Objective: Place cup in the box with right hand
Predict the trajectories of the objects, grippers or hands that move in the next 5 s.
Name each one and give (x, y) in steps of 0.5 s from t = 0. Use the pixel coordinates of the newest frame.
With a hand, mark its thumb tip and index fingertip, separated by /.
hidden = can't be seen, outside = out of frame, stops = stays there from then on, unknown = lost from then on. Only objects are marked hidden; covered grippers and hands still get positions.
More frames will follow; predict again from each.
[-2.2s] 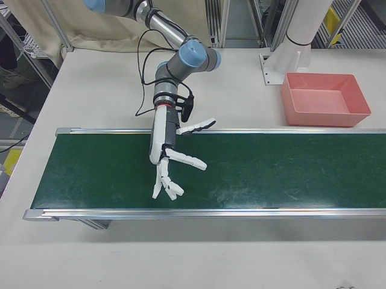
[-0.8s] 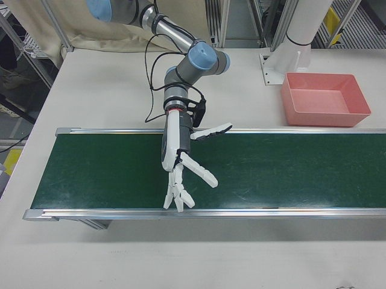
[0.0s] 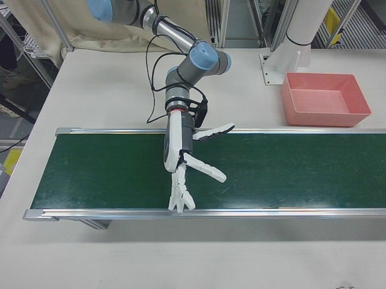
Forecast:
white five-fingered robot hand: (233, 125)/(225, 179) (262, 130)/(260, 186) (291, 139)/(289, 186) (319, 148)/(317, 185) (316, 151)/(314, 190) (309, 153)/(306, 194) (272, 145)/(268, 190) (236, 137)/(230, 186) (231, 137)/(226, 188) (233, 138)/(229, 191) (236, 140)/(233, 194)

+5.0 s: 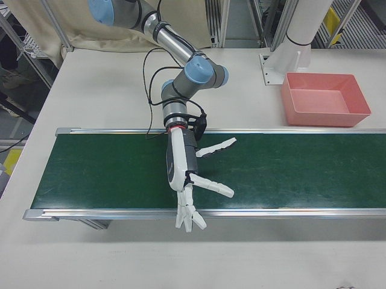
blue plastic cup: hidden hidden (375, 170) (360, 170) (344, 170) (327, 170) (309, 170) (289, 169) (267, 169) (247, 169) (234, 170)
white five-fingered robot hand: (235, 140)/(233, 194) (246, 140)/(245, 192) (256, 140)/(257, 190) (256, 142)/(257, 191) (255, 144)/(256, 192) (255, 145)/(255, 193) (256, 146)/(255, 193) (257, 147)/(256, 193) (258, 147)/(257, 193) (252, 146)/(249, 192) (243, 149)/(232, 191)

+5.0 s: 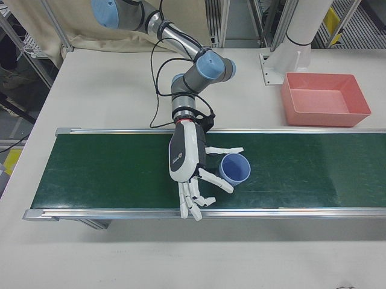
blue plastic cup: (234, 170) (240, 162) (275, 133) (301, 106) (319, 81) (322, 77) (315, 87) (308, 98) (307, 100) stops
white five-fingered robot hand: (242, 149)/(232, 191) (249, 141)/(239, 183) (283, 110)/(283, 150) (305, 84)/(313, 118) (321, 63)/(334, 89) (326, 54)/(343, 78) (324, 53)/(344, 79) (323, 52)/(344, 80) (284, 69)/(296, 104) (237, 88)/(237, 133) (145, 106)/(128, 157)

